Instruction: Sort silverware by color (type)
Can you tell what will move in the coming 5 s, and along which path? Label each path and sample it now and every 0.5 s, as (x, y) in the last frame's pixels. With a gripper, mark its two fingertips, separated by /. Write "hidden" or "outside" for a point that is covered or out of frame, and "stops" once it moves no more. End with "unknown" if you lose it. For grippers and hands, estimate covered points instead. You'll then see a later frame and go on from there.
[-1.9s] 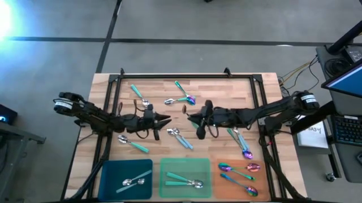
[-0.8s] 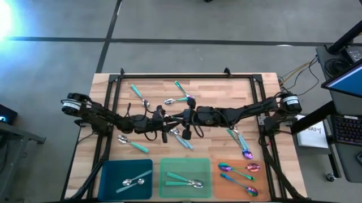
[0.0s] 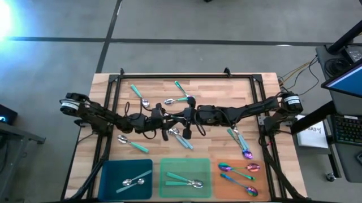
green-handled spoon: (173, 118) (173, 118) (174, 117) (173, 116) (175, 136) (178, 161) (180, 167) (184, 180) stops
robot's left gripper: (180, 115)/(181, 118) (180, 115)/(181, 117) (181, 116)/(181, 117) (181, 118)/(181, 118) (183, 134)/(183, 135) (179, 165)/(179, 166) (179, 172)/(179, 174) (179, 176)/(179, 178) (182, 177)/(181, 181) (176, 156)/(175, 159) (176, 135)/(176, 137)
robot's right gripper: (172, 118)/(172, 118) (171, 118)/(171, 117) (172, 115)/(173, 114) (178, 112)/(179, 109) (198, 103)/(199, 99) (207, 103)/(208, 100) (207, 103)/(208, 100) (207, 103)/(209, 100) (208, 113)/(209, 110) (207, 117)/(208, 114) (200, 117)/(200, 114)

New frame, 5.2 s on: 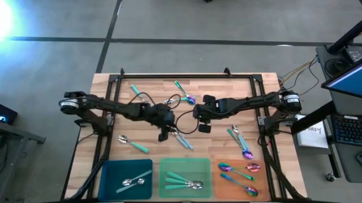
blue-handled spoon: (178, 138) (178, 138) (178, 138) (178, 138) (178, 138) (178, 138) (171, 136) (156, 140) (132, 163) (123, 173) (128, 176)
blue-handled spoon: (183, 138) (183, 138) (183, 138) (183, 138) (183, 138) (185, 133) stops
robot's left gripper: (176, 129)/(176, 131) (178, 136)/(177, 139) (177, 134)/(176, 137) (178, 134)/(177, 137) (179, 138)/(178, 140) (177, 138)/(177, 139) (172, 137)/(172, 138) (159, 139)/(159, 140) (136, 162)/(136, 162) (123, 172)/(123, 173) (122, 172)/(123, 174)
robot's right gripper: (200, 116)/(200, 113) (204, 117)/(204, 114) (205, 116)/(205, 113) (210, 109)/(211, 106) (210, 109)/(211, 106) (212, 111)/(213, 108) (212, 111)/(213, 108) (212, 111)/(212, 108) (207, 112)/(208, 109) (200, 115)/(201, 113) (200, 117)/(200, 114)

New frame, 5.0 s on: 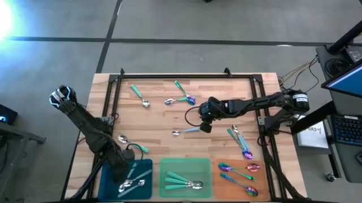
iridescent spoon: (186, 93) (186, 93) (186, 93) (186, 93) (186, 93) (186, 93) (186, 93) (186, 94) (183, 91) (170, 94) (161, 97)
robot's left gripper: (122, 172)/(123, 174) (139, 146)/(140, 149) (138, 127)/(139, 129) (140, 119)/(141, 121) (145, 114)/(146, 116) (143, 115)/(144, 117) (143, 115)/(144, 117) (149, 115)/(150, 116) (160, 115)/(161, 117) (158, 109)/(159, 110) (153, 102)/(155, 103)
robot's right gripper: (200, 117)/(200, 114) (200, 116)/(201, 113) (203, 116)/(204, 113) (195, 104)/(196, 101) (184, 94)/(188, 90) (182, 94)/(186, 91) (186, 96)/(188, 93) (187, 94)/(187, 94) (185, 91)/(185, 91) (173, 95)/(173, 95) (165, 98)/(165, 98)

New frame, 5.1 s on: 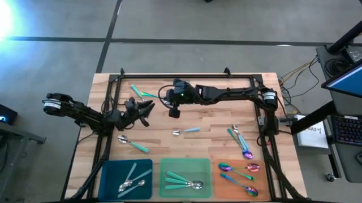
iridescent spoon: (159, 98) (161, 99) (164, 100) (196, 116) (216, 154) (238, 173) (239, 175) stops
robot's left gripper: (153, 101)/(155, 104) (153, 97)/(156, 102) (153, 98)/(156, 101) (154, 98)/(156, 102) (154, 99)/(157, 102) (158, 104)/(159, 107) (160, 107)/(161, 110) (163, 111)/(166, 115) (146, 105)/(148, 110) (133, 93)/(137, 93) (134, 94)/(139, 93)
robot's right gripper: (164, 99)/(164, 99) (163, 103)/(163, 103) (170, 99)/(170, 99) (202, 116)/(202, 116) (223, 156)/(223, 156) (244, 177)/(244, 177) (243, 179)/(245, 175) (237, 160)/(239, 155) (227, 136)/(228, 132) (223, 124)/(224, 119) (221, 119)/(222, 115)

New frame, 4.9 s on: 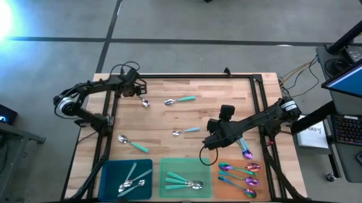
green-handled spoon: (140, 96) (140, 96) (140, 96) (138, 98) (137, 100) (137, 101) (137, 101) (138, 102) (140, 101) (150, 104) (166, 112)
robot's left gripper: (134, 94)/(138, 93) (136, 95)/(141, 94) (136, 100)/(140, 99) (144, 105)/(148, 105) (130, 110)/(135, 112) (134, 105)/(138, 107) (132, 105)/(136, 106) (133, 109)/(136, 109) (136, 109)/(136, 109) (152, 103)/(152, 103) (167, 117)/(167, 117)
robot's right gripper: (221, 119)/(222, 115) (221, 118)/(221, 114) (221, 118)/(221, 114) (221, 118)/(221, 114) (223, 118)/(223, 114) (223, 118)/(224, 114) (223, 118)/(224, 114) (223, 118)/(224, 114) (223, 118)/(224, 114) (209, 123)/(210, 119) (182, 125)/(183, 121)

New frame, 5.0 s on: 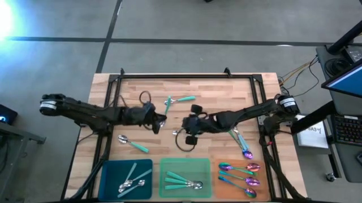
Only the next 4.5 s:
green-handled spoon: (166, 112) (169, 115) (173, 118) (173, 120) (178, 116) (187, 147) (195, 174) (194, 185) (189, 187) (183, 191)
robot's left gripper: (167, 117)/(167, 117) (167, 123)/(167, 123) (175, 123)/(175, 123) (175, 121)/(175, 121) (175, 123)/(177, 126) (168, 124)/(171, 128) (166, 127)/(169, 131) (165, 131)/(168, 134) (165, 130)/(168, 134) (173, 135)/(175, 140)
robot's right gripper: (182, 125)/(183, 121) (171, 122)/(171, 117) (170, 118)/(171, 114) (170, 116)/(171, 115) (174, 112)/(174, 111) (184, 149)/(183, 147) (190, 176)/(190, 174) (192, 186)/(189, 180) (188, 177)/(185, 171) (196, 144)/(196, 138)

